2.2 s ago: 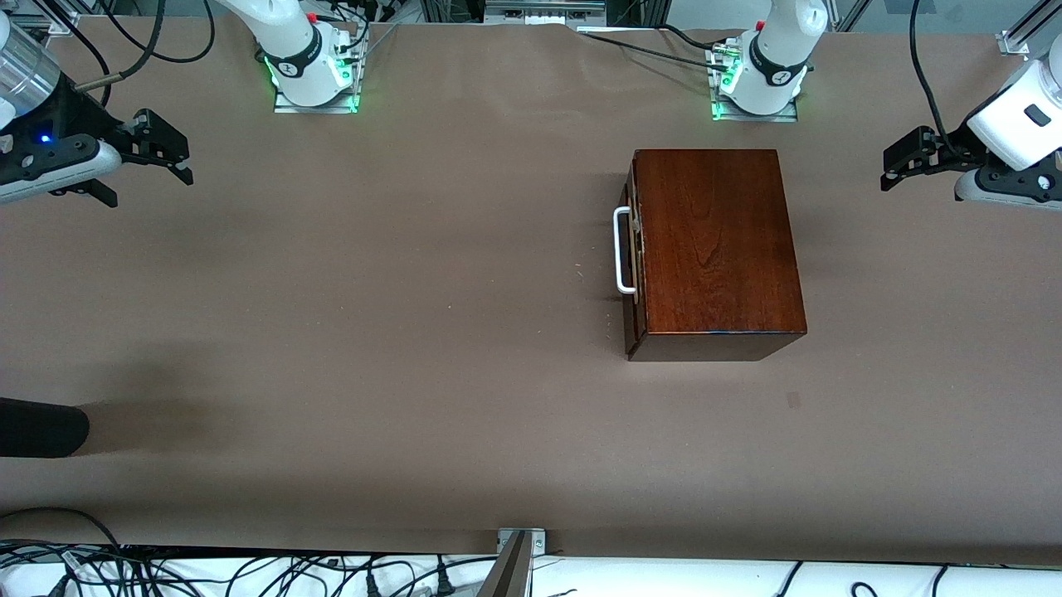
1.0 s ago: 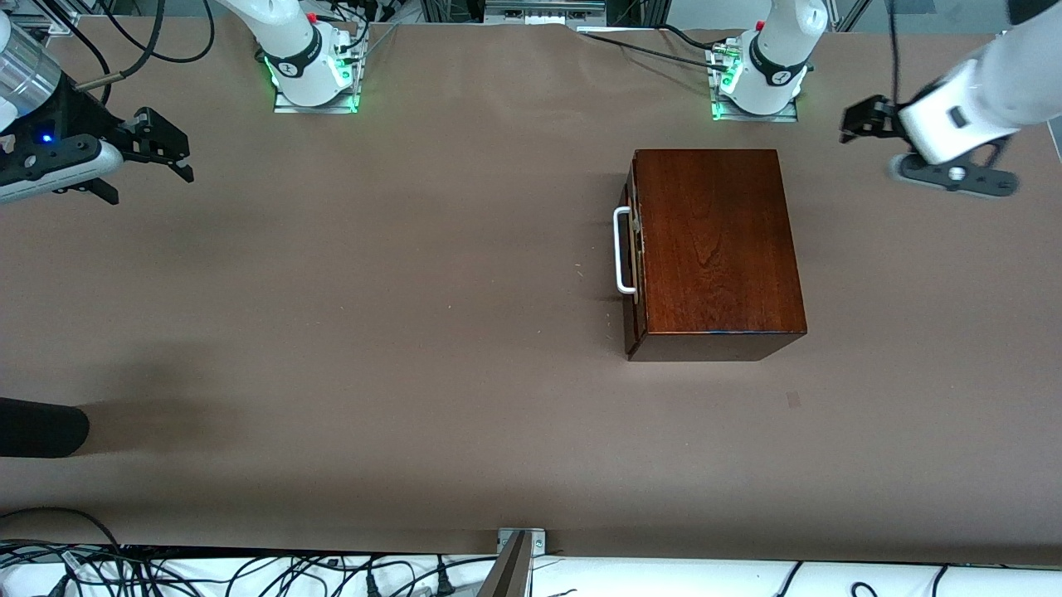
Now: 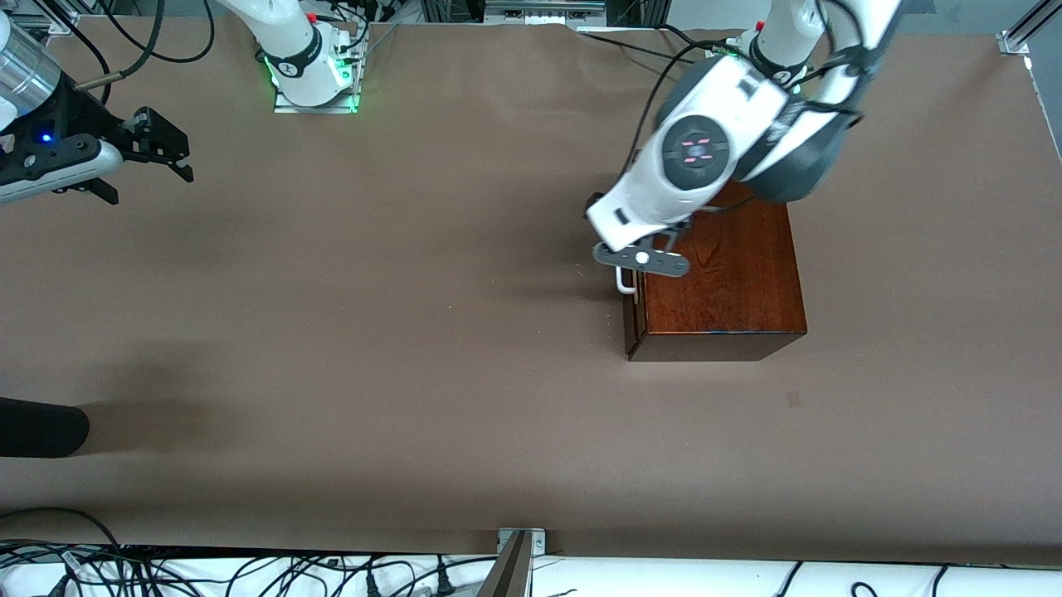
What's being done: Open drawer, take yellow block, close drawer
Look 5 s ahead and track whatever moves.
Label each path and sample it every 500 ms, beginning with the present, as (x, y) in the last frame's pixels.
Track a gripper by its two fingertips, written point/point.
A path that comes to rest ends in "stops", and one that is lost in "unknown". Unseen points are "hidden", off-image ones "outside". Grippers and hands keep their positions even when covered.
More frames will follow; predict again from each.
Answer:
wooden drawer with white handle: (704, 254) (704, 254) (704, 254) (704, 254) (704, 254) (700, 254) (692, 254) (674, 254) (656, 254) stops
robot's left gripper: (601, 218)/(654, 228) (583, 229)/(631, 234) (583, 235)/(630, 239) (581, 239)/(627, 241) (576, 238)/(622, 239) (572, 236)/(617, 237) (562, 238)/(607, 238) (541, 239)/(586, 240) (521, 237)/(566, 239) (518, 239)/(566, 241) (610, 237)/(667, 225)
robot's right gripper: (119, 198)/(187, 177) (118, 198)/(187, 177) (116, 198)/(185, 179) (111, 199)/(181, 179) (109, 199)/(180, 180) (108, 199)/(179, 180) (109, 200)/(179, 182) (105, 203)/(175, 186) (106, 206)/(176, 188) (99, 207)/(170, 191) (116, 214)/(184, 196)

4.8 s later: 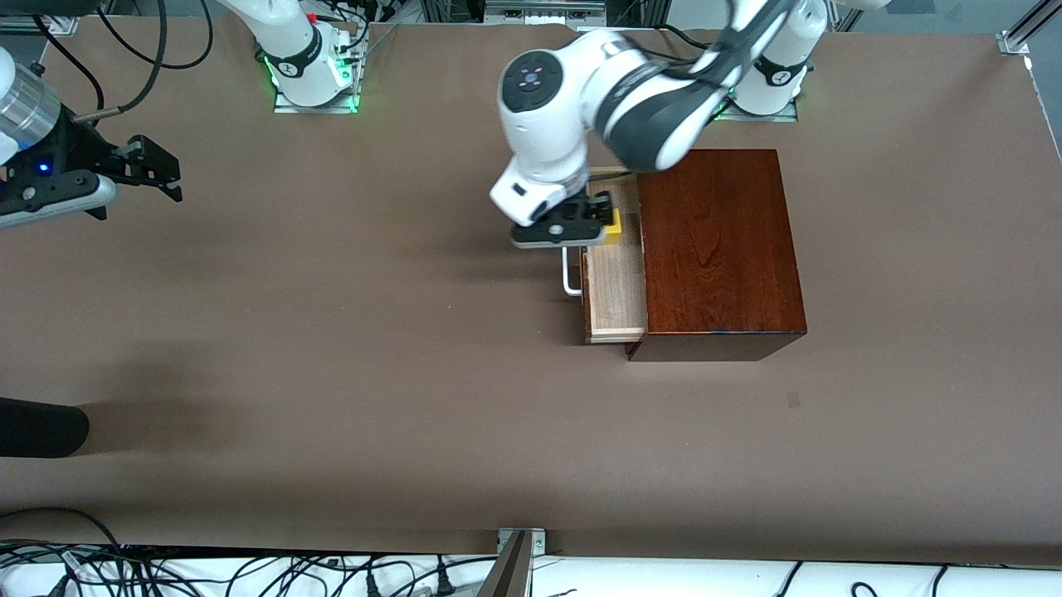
yellow block: (606, 226) (606, 226) (606, 226) (606, 226) (606, 226) (606, 226) (606, 226) (606, 226) (592, 222) (574, 218) (548, 217)
robot's left gripper: (545, 232)/(597, 230) (689, 225)/(751, 212) (846, 233)/(915, 234) (898, 199)/(969, 199) stops
robot's right gripper: (106, 213)/(176, 196) (175, 206)/(239, 179) (330, 177)/(378, 135) (494, 186)/(518, 138) (598, 210)/(599, 167) (605, 225)/(598, 185) (606, 236)/(598, 196) (607, 239)/(599, 200) (605, 240)/(601, 218) (605, 229)/(604, 205) (535, 237)/(547, 210)

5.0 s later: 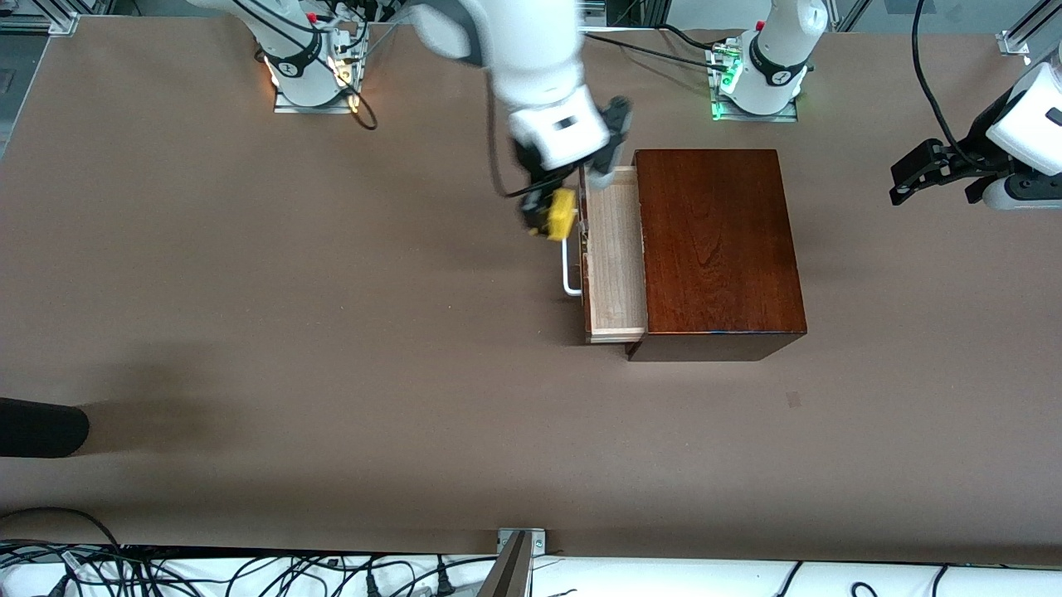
wooden drawer with white handle: (652, 254) (652, 254) (652, 254) (652, 254) (652, 254) (652, 254) (652, 254) (660, 254) (682, 254) (692, 254) (703, 254)
yellow block: (556, 214) (404, 275) (310, 304) (305, 297) stops
robot's left gripper: (896, 196)/(968, 194) (895, 195)/(967, 194) (814, 164)/(884, 173) (666, 137)/(719, 166) (598, 167)/(630, 212) (568, 211)/(574, 259) (549, 221)/(542, 261) (564, 234)/(561, 276) (602, 231)/(604, 275) (613, 236)/(617, 280) (605, 199)/(618, 248)
robot's right gripper: (543, 233)/(553, 206) (369, 311)/(396, 285) (288, 305)/(317, 293) (290, 295)/(316, 291) (296, 296)/(320, 293) (297, 295)/(322, 293) (277, 302)/(317, 298) (226, 301)/(277, 290) (172, 242)/(230, 225) (131, 218)/(196, 199) (107, 216)/(176, 199)

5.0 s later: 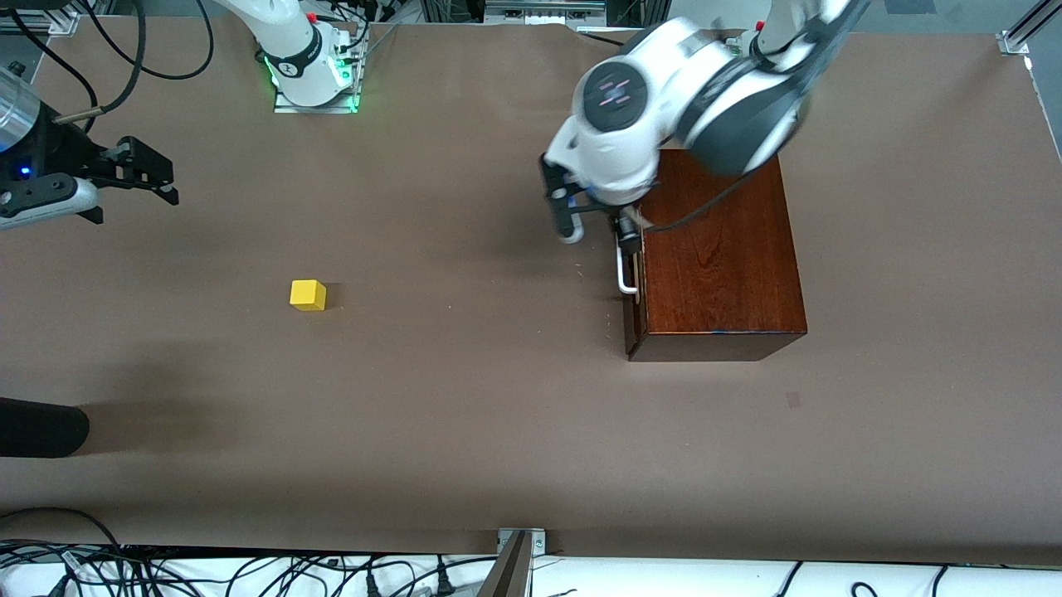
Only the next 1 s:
robot's left gripper: (611, 195)/(625, 244) (762, 210)/(807, 257) (886, 205)/(955, 237)

